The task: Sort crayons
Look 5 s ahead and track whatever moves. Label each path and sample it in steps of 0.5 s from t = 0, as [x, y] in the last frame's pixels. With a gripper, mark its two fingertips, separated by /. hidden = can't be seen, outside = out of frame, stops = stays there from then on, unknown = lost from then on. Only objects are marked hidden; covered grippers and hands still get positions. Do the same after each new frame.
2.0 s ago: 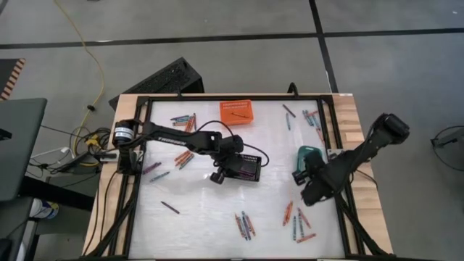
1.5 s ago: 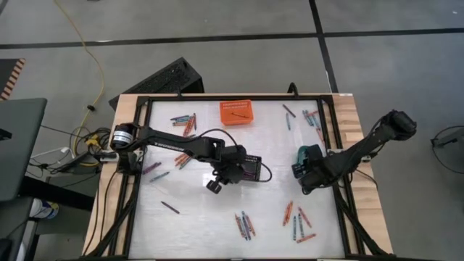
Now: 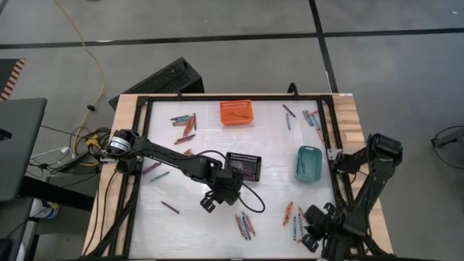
orange crayon: [304, 218] [304, 218] [304, 218] [303, 219] [308, 204] [296, 176] [279, 149] [260, 130] [241, 112] [239, 110] [238, 110]
robot's left gripper: [232, 197]/[229, 200] [234, 198]/[231, 201] [233, 198]/[230, 201] [233, 197]/[230, 200] [231, 188]/[228, 191] [227, 163]/[225, 167] [198, 150]/[198, 154] [188, 154]/[188, 158] [185, 158]/[185, 162] [180, 166]/[181, 169] [168, 167]/[169, 171]
robot's right gripper: [305, 227]/[309, 222] [307, 226]/[311, 221] [306, 223]/[310, 219] [308, 221]/[308, 221] [313, 207]/[313, 207] [299, 179]/[299, 179] [283, 151]/[283, 151] [259, 123]/[259, 123] [243, 113]/[243, 113] [236, 109]/[236, 109] [235, 112]/[236, 111]

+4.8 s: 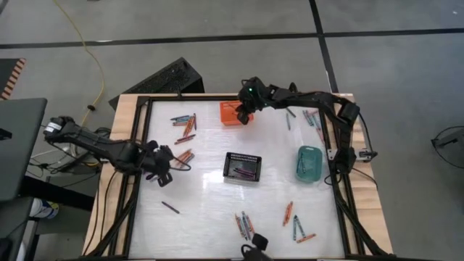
orange crayon: [238, 109] [237, 112] [235, 117] [234, 117] [233, 117] [233, 117] hidden [233, 117] stops
teal crayon: [160, 176] hidden hidden hidden hidden hidden [181, 154] [189, 152] [200, 152] [205, 151] hidden
robot's left gripper: [170, 163]/[171, 166] [161, 174]/[162, 179] [156, 177]/[158, 182] [159, 174]/[160, 178] [162, 178]/[162, 178] [168, 173]/[168, 173] [180, 157]/[180, 157] [190, 150]/[190, 150] [202, 152]/[202, 152] [206, 149]/[206, 149] [210, 150]/[210, 150]
robot's right gripper: [236, 110]/[236, 109] [235, 112]/[236, 110] [233, 114]/[235, 112] [232, 121]/[233, 118] [232, 123]/[234, 120] [232, 123]/[232, 121] [219, 136]/[219, 133] [210, 147]/[209, 143] [208, 151]/[207, 147] stops

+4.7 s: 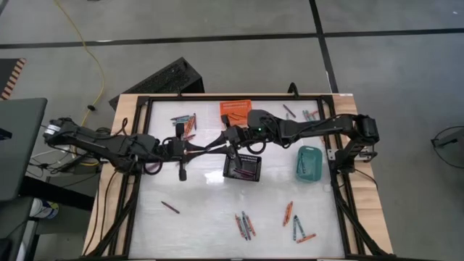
teal crayon: [206, 151] hidden hidden hidden hidden hidden hidden [314, 167] stops
robot's left gripper: [208, 150]/[208, 150] [210, 150]/[210, 150] [209, 145]/[210, 151] [201, 151]/[202, 160] [199, 154]/[200, 162] [200, 154]/[201, 163] [199, 157]/[199, 165] [193, 159]/[193, 167] [172, 159]/[173, 167] [163, 160]/[166, 166] [162, 158]/[165, 164]
robot's right gripper: [207, 152]/[206, 148] [207, 149]/[207, 149] [210, 150]/[210, 150] [248, 151]/[248, 151] [290, 148]/[290, 148] [301, 155]/[301, 155] [304, 157]/[305, 157] [300, 158]/[305, 156] [287, 154]/[290, 152] [281, 153]/[284, 149] [278, 156]/[281, 152]

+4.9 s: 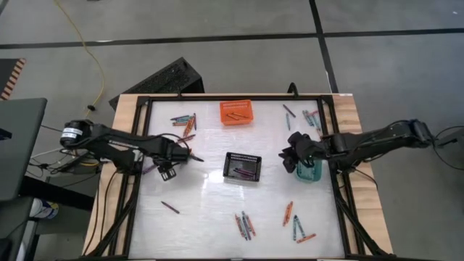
purple crayon: [152, 168] [152, 168] [152, 168] [152, 168] [153, 171] [165, 165] [180, 158] hidden [229, 143] [237, 147] [239, 156]
robot's left gripper: [162, 158]/[165, 165] [160, 159]/[163, 165] [159, 161]/[163, 166] [160, 165]/[162, 167] [163, 167]/[164, 167] [173, 165]/[174, 165] [193, 159]/[193, 159] [225, 153]/[225, 153] [235, 137]/[235, 137] [242, 146]/[242, 146] [249, 167]/[249, 167]
robot's right gripper: [279, 155]/[282, 151] [278, 162]/[281, 157] [277, 162]/[280, 158] [276, 162]/[279, 157] [276, 161]/[279, 157] [276, 161]/[279, 157] [276, 162]/[279, 158] [274, 167]/[276, 162] [274, 166]/[276, 161] [273, 166]/[275, 161] [276, 173]/[277, 167]

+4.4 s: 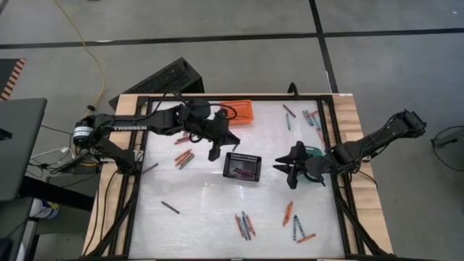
purple crayon: [236, 145] [238, 154] [240, 163] [242, 172] stops
purple crayon: [150, 168] [150, 168] [150, 168] [150, 168] [150, 168] [150, 168] [150, 168] [155, 169] [162, 170] [173, 164] [182, 163]
robot's left gripper: [240, 142]/[240, 142] [248, 166]/[248, 166] [247, 168]/[247, 169] [245, 162]/[243, 170] [191, 164]/[191, 173] [156, 162]/[158, 170] [153, 163]/[156, 170] [153, 169]/[155, 171] [161, 170]/[161, 170] [176, 161]/[176, 161] [188, 159]/[188, 159]
robot's right gripper: [273, 166]/[275, 161] [275, 172]/[276, 166] [276, 175]/[278, 169] stops

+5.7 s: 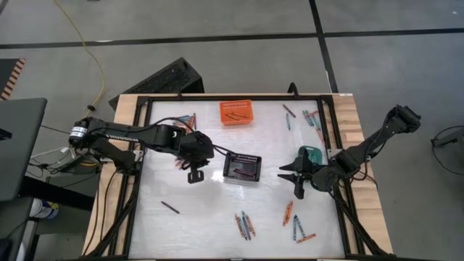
robot's left gripper: [208, 163]/[208, 163] [226, 164]/[226, 164] [237, 171]/[237, 171] [241, 173]/[241, 173] [242, 169]/[242, 169] [243, 167]/[243, 169] [243, 163]/[240, 172] [197, 185]/[194, 194] [175, 197]/[172, 206] [172, 202]/[169, 211] [173, 205]/[172, 207]

